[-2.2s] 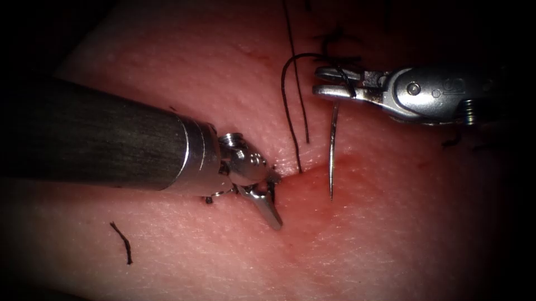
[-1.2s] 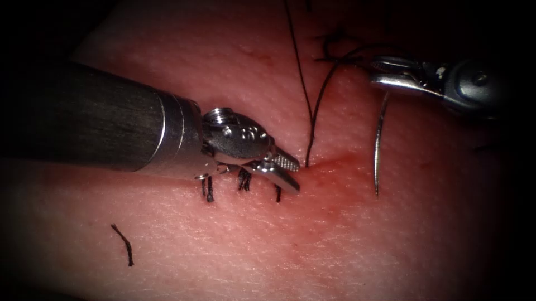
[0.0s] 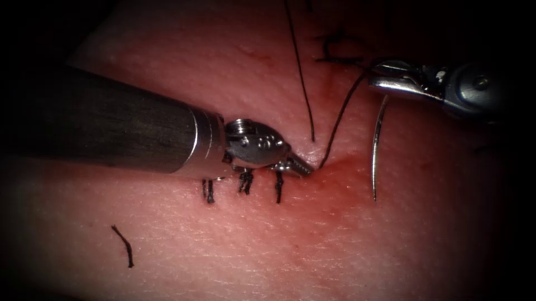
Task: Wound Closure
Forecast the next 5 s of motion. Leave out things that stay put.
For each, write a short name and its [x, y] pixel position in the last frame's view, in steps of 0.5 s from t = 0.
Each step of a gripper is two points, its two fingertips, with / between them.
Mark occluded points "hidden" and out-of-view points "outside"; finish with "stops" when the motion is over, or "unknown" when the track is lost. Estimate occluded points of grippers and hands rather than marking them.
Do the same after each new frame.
curved metal suture needle: [379, 133] [365, 140] [352, 146] [342, 151] [329, 150] [299, 147] [290, 154] [291, 173] [297, 178] [307, 174] [307, 161]
black suture thread: [327, 88] [324, 92] [320, 96] [307, 96] [285, 94] [274, 96] [271, 101] [271, 118] [276, 119] [286, 109] [285, 91]
left gripper: [313, 171]/[310, 176] [308, 174]/[305, 179] [302, 178]/[300, 182] [298, 178]/[295, 182] [294, 171]/[291, 178] [292, 171]/[289, 178] [292, 171]/[289, 178] [287, 170]/[284, 177] [289, 183]/[286, 191] [295, 206]/[295, 216] [318, 226]/[318, 237]
right gripper: [371, 66]/[368, 83] [356, 72]/[354, 89] [341, 77]/[340, 94] [329, 83]/[326, 101] [314, 87]/[310, 107] [284, 82]/[280, 101] [274, 92]/[271, 112] [273, 124]/[269, 141] [281, 132]/[278, 147] [296, 124]/[292, 138] [295, 101]/[293, 119]

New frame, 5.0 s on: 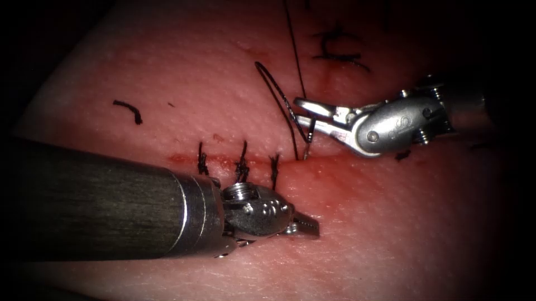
curved metal suture needle: [307, 161] [306, 159] [305, 156] [305, 154] [301, 148] [296, 148] [300, 151] [299, 159] stops
black suture thread: [285, 91] [284, 89] [284, 88] [284, 86] [280, 83] [279, 82] [282, 82] [279, 88] [282, 87] stops
left gripper: [318, 226]/[318, 237] [315, 229]/[314, 239] [311, 232]/[310, 242] [307, 235]/[307, 245] [307, 238]/[306, 248] stops
right gripper: [295, 101]/[293, 119] [292, 99]/[290, 115] [289, 97]/[287, 112] [286, 94]/[284, 109] [278, 90]/[278, 105] [271, 94]/[272, 106] [271, 101]/[273, 109] [250, 119]/[250, 125] [268, 127]/[275, 144] [286, 136]/[300, 163] [290, 127]/[301, 158]

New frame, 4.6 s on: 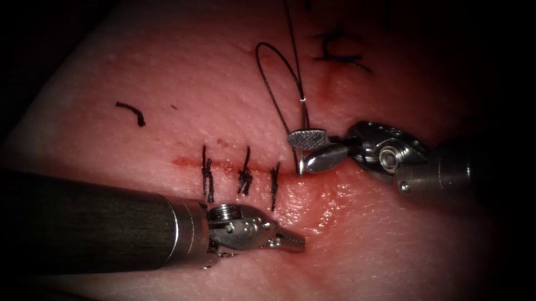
curved metal suture needle: [301, 160] [302, 159] [302, 159] [302, 159] [301, 160] [296, 157] [293, 163] [290, 170] [289, 180] [293, 196] [297, 212]
black suture thread: [286, 86] [286, 86] [286, 86] [286, 86] [281, 88] [277, 87] [274, 90] [271, 96] [269, 102] [274, 112] [279, 121]
left gripper: [305, 241]/[304, 251] [304, 241]/[303, 251] [304, 241]/[303, 251] [303, 241]/[302, 251] [303, 241]/[302, 251] [304, 241]/[304, 251] [307, 247]/[306, 257] [310, 255]/[309, 264] [312, 262]/[310, 272] [311, 270]/[309, 279] [309, 278]/[307, 287]
right gripper: [290, 138]/[305, 166] [290, 125]/[300, 156] [291, 112]/[295, 146] [291, 99]/[291, 136] [282, 107]/[280, 126] [275, 111]/[272, 122] [270, 125]/[268, 134] [267, 142]/[266, 150] [266, 161]/[265, 167] [270, 182]/[270, 188] [275, 204]/[275, 210]

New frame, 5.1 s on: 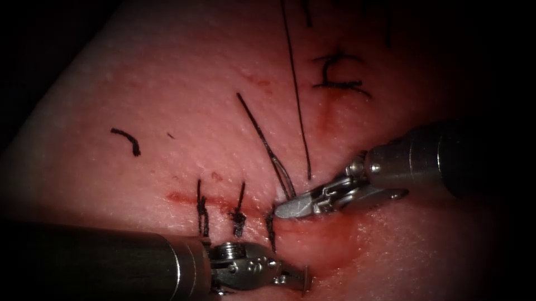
curved metal suture needle: [297, 215] [301, 203] [304, 179] [299, 169] [297, 167] [298, 172] [299, 195] [301, 217] [305, 227] [308, 228] [308, 202]
black suture thread: [281, 123] [288, 112] [294, 91] [289, 88] [286, 88] [287, 90] [287, 100] [290, 110] [291, 115] [295, 115] [300, 99]
left gripper: [309, 279]/[307, 288] [309, 269]/[307, 279] [308, 248]/[306, 258] [306, 242]/[304, 253] [305, 243]/[303, 253] [306, 245]/[305, 255] [310, 252]/[308, 261] [312, 259]/[311, 268] [312, 263]/[311, 273] [314, 262]/[312, 271] [311, 243]/[309, 254]
right gripper: [276, 208]/[276, 214] [283, 188]/[285, 202] [292, 146]/[297, 175] [296, 123]/[299, 153] [277, 119]/[281, 145] [270, 121]/[268, 133] [267, 145]/[266, 156] [268, 168]/[266, 178] [268, 178]/[267, 189] [275, 176]/[275, 188] [297, 146]/[302, 167]

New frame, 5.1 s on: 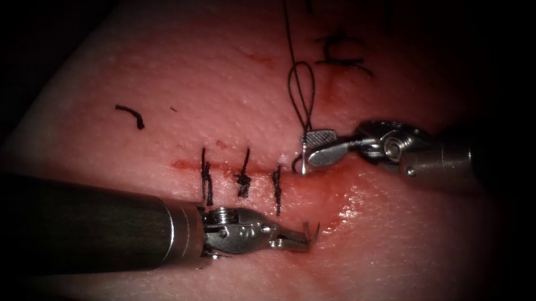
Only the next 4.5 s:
curved metal suture needle: [308, 195] [308, 187] [310, 183] [306, 184] [293, 184] [275, 182] [243, 148] [217, 109] hidden hidden
black suture thread: [301, 94] [303, 94] [303, 95] [297, 99] [295, 110] [295, 124] [294, 129] [288, 118] [279, 102] [276, 98]
left gripper: [310, 238]/[308, 250] [304, 223]/[302, 254] [316, 200]/[313, 256] [328, 200]/[328, 234] [323, 202]/[325, 217] [312, 199]/[313, 208] [295, 174]/[292, 185] [251, 109]/[246, 123] [185, 27]/[185, 35] [163, 6]/[165, 12]
right gripper: [303, 138]/[309, 161] [350, 145]/[359, 175] [361, 156]/[369, 191] [355, 163]/[362, 199] [350, 165]/[356, 201] [344, 168]/[349, 204] [338, 170]/[343, 207] [334, 173]/[339, 210] stops

